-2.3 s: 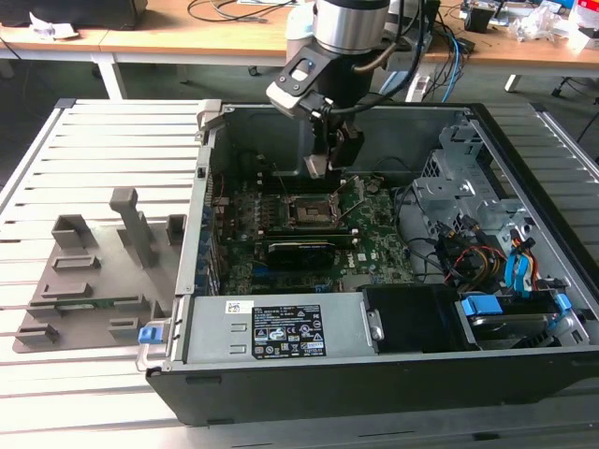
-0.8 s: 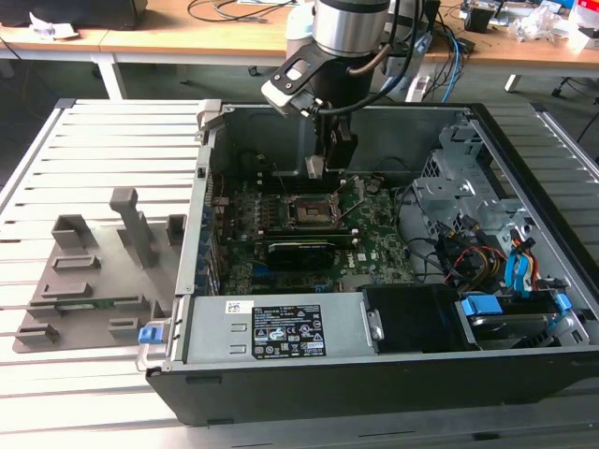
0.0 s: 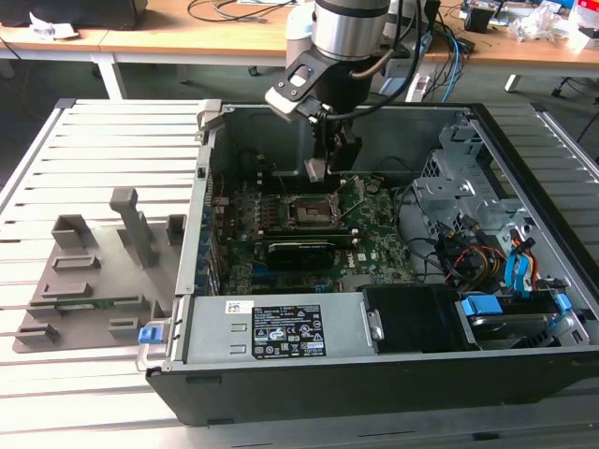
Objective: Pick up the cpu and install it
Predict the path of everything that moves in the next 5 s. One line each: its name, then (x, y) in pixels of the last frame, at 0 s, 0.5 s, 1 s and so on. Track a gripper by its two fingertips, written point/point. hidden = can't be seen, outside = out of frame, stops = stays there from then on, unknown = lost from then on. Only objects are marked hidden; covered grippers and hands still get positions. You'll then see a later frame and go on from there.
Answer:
square silver CPU chip: (321, 169) (321, 171) (321, 172) (320, 174) (320, 175) (320, 177) (320, 178) (319, 180) stops
gripper: (328, 190)/(320, 169) (328, 192)/(319, 171) (327, 193)/(319, 173) (327, 195)/(319, 174) (327, 196)/(319, 175) (327, 197)/(319, 177) (327, 198)/(319, 178) (327, 200)/(319, 179) stops

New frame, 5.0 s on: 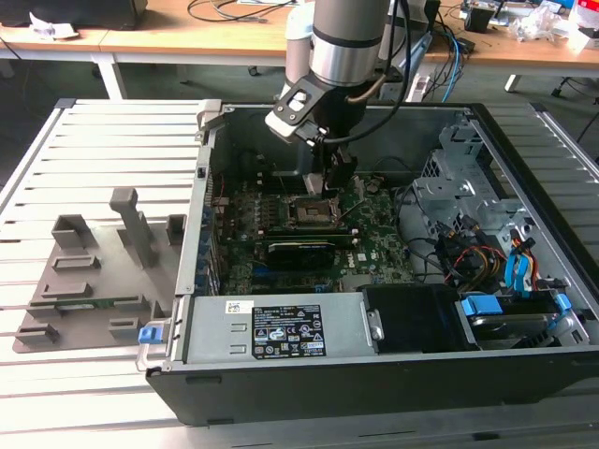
square silver CPU chip: (319, 183) (318, 185) (318, 187) (317, 188) (317, 188) (317, 189) (317, 189) (317, 191) (316, 195) (316, 197) (315, 200)
gripper: (326, 203)/(318, 183) (325, 205)/(318, 184) (323, 207)/(319, 186) (323, 209)/(319, 188) (322, 209)/(318, 188) (322, 208)/(318, 188) (322, 208)/(318, 188) (321, 211)/(318, 191) (321, 215)/(317, 194) stops

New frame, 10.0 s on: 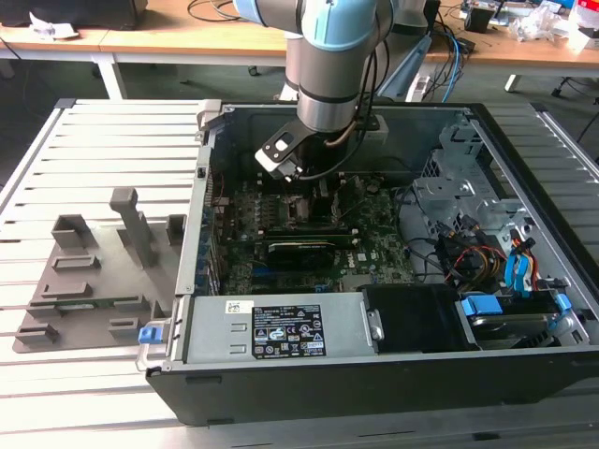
gripper: (314, 226)/(311, 207) (314, 228)/(310, 205) (314, 227)/(310, 204) (315, 221)/(311, 199) (315, 213)/(311, 191) (314, 201)/(313, 197) (314, 199)/(314, 199) (315, 195)/(315, 195) (316, 185)/(316, 185) (317, 174)/(317, 174) (317, 171)/(317, 171)

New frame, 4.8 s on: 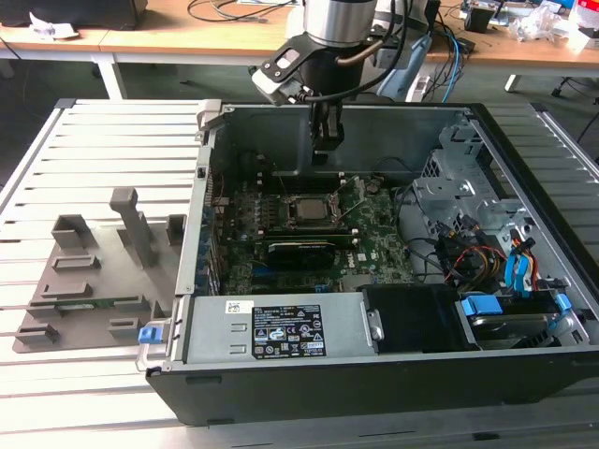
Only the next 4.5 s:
gripper: (317, 171)/(317, 171) (317, 171)/(317, 171) (317, 171)/(317, 171) (320, 171)/(320, 171) (333, 171)/(333, 171) (354, 170)/(354, 170) (362, 171)/(362, 171) (366, 176)/(366, 175) (369, 181)/(369, 180) (371, 186)/(371, 186)

